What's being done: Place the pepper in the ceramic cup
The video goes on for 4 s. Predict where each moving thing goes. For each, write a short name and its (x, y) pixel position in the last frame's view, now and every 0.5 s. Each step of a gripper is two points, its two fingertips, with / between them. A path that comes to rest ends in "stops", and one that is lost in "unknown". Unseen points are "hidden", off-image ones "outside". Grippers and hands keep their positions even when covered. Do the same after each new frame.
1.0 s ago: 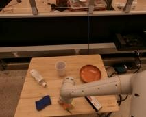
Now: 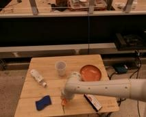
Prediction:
orange pepper: (64, 102) (62, 92) (62, 79) (61, 67) (60, 63) (59, 61) (57, 60) stops
robot's right gripper: (64, 99)/(63, 99) (63, 89)/(63, 88) (61, 74)/(61, 74) (61, 65)/(61, 64) (60, 62)/(60, 61) (58, 59)/(58, 58) (55, 59)/(55, 58) (54, 62)/(56, 53) (55, 65)/(58, 51)

